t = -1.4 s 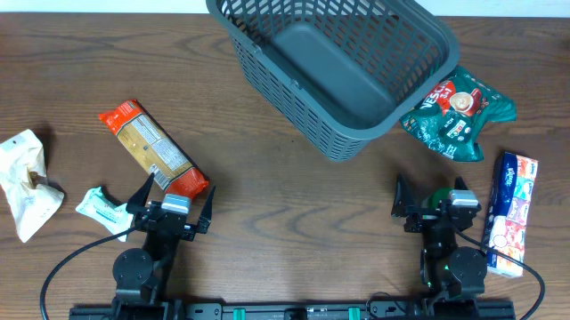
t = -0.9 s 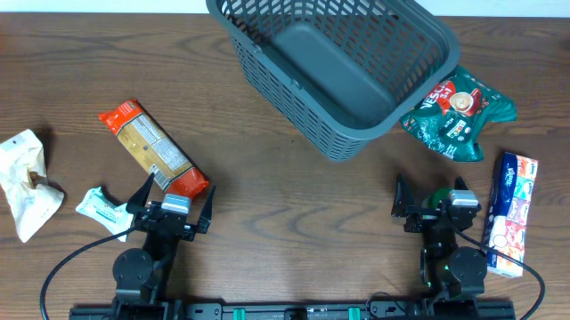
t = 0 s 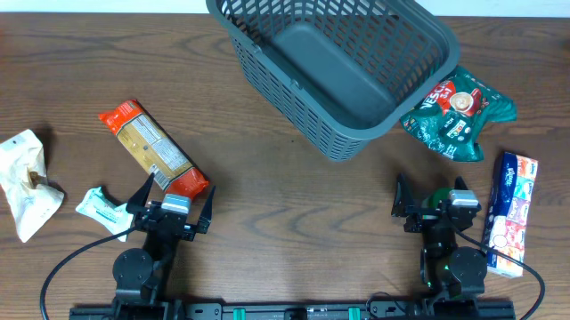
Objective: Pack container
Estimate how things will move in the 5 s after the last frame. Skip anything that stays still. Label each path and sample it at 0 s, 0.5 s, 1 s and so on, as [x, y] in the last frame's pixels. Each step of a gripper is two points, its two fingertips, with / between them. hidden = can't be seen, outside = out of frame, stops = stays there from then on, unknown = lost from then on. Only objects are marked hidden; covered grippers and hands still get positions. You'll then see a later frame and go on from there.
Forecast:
grey plastic basket: [334, 69] [334, 69] [334, 69] [334, 69] [334, 69] [334, 69] [334, 69] [334, 69] [334, 69] [326, 67] [314, 64]
robot's left gripper: [156, 175]/[204, 186] [156, 175]/[204, 186] [143, 166]/[195, 171] [131, 121]/[191, 123] [165, 91]/[192, 93] [213, 34]/[214, 34] [247, 7]/[247, 7] [258, 24]/[259, 25] [258, 25]/[259, 26] [257, 32]/[258, 32] [253, 52]/[253, 52]
robot's right gripper: [405, 176]/[452, 178] [404, 176]/[452, 178] [394, 176]/[435, 174] [406, 157]/[457, 157] [421, 137]/[421, 137] [387, 141]/[387, 141] [350, 163]/[350, 163] [346, 169]/[346, 169] [330, 161]/[330, 161] [328, 156]/[328, 156] [345, 141]/[345, 141]

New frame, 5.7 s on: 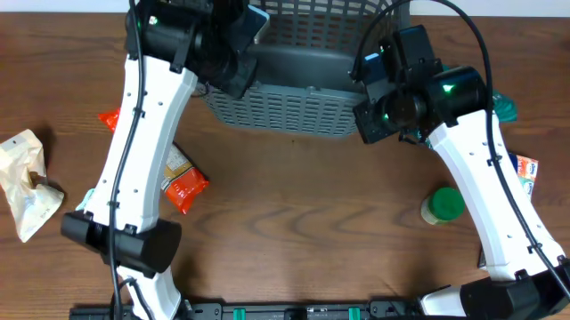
robot's left gripper: [241, 77]/[241, 78] [245, 74]/[246, 74] [239, 57]/[240, 58] [230, 83]/[230, 84] [230, 76]/[234, 77] [193, 51]/[237, 69] [91, 92]/[159, 90] [38, 103]/[104, 82] stops
robot's right gripper: [363, 120]/[363, 120] [365, 120]/[365, 120] [367, 122]/[367, 122] [371, 120]/[371, 120] [371, 121]/[371, 121] [382, 147]/[432, 147] [493, 133]/[541, 173] [513, 123]/[556, 160] [484, 107]/[520, 134] [450, 113]/[479, 135] [460, 116]/[460, 117]

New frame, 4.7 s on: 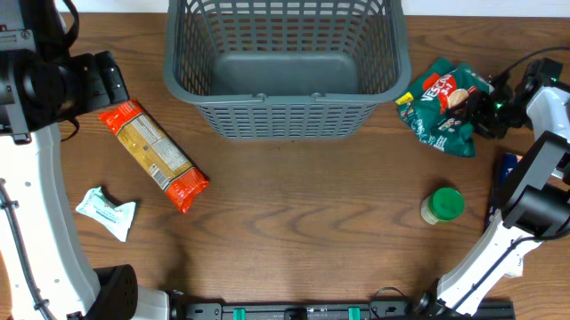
green Nescafe bag: [447, 108] [446, 107] [515, 48] [358, 21] [310, 58] [293, 71] stops
robot's right gripper: [454, 115]/[465, 124] [460, 119]/[461, 119] [545, 34]/[547, 35] [372, 2]/[373, 1] [309, 63]/[310, 63] [300, 73]/[314, 52] [427, 1]/[487, 2] [504, 84]/[555, 114] [464, 159]/[507, 193] [438, 178]/[472, 210] [430, 192]/[461, 224]

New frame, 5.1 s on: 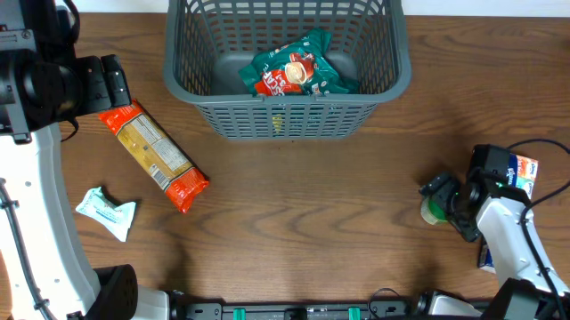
jar with green lid: [443, 205] [443, 207] [444, 207] [444, 203] [471, 108] [419, 18] [335, 44] [345, 59] [349, 62] stops
robot's right gripper: [429, 192]/[460, 224] [434, 196]/[455, 217] [440, 198]/[453, 213] [441, 193]/[454, 208] [488, 85]/[508, 98] [375, 18]/[401, 3] [327, 40]/[344, 26] [336, 67]/[352, 58] [321, 59]/[356, 37] [423, 1]/[481, 5] [518, 66]/[561, 100]

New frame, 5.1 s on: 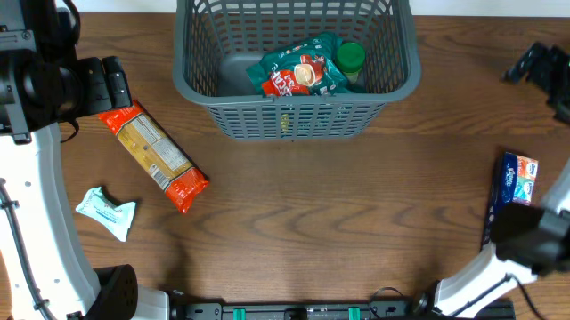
Kleenex tissue multipack: [509, 213] [509, 213] [509, 213] [505, 208] [501, 202] [474, 176] [412, 119] [351, 62] [312, 41] [308, 72] [305, 78]
robot's right gripper: [510, 82]/[554, 115] [517, 182]/[568, 218] [502, 189]/[545, 217] [488, 195]/[528, 219] [486, 197]/[506, 211] [500, 141]/[505, 144] [431, 8]/[439, 3] [315, 19]/[319, 12] [296, 65]/[298, 60] [296, 88]/[301, 76] [294, 25]/outside

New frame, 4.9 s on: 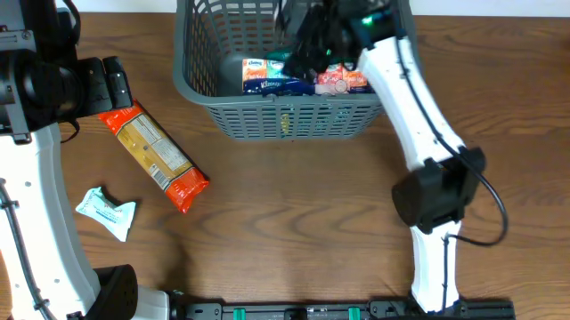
orange spaghetti packet: [154, 156] [154, 156] [154, 156] [154, 156] [154, 156] [155, 154] [155, 147] [129, 92] [154, 14] [276, 18] [289, 40]
robot's left gripper: [47, 101]/[114, 89] [60, 105]/[119, 76] [119, 130]/[161, 103] [138, 170]/[172, 142] [147, 177]/[179, 151] [151, 175]/[180, 151] [163, 161]/[166, 159] [138, 121]/[140, 120] outside [269, 17]/[270, 19] [264, 45]/[265, 46]
robot's right gripper: [286, 56]/[309, 15] outside/[539, 5] [504, 48]/[554, 70] [484, 71]/[530, 91] [480, 70]/[526, 88] [476, 70]/[522, 87] [475, 71]/[522, 88] [474, 73]/[522, 89] stops

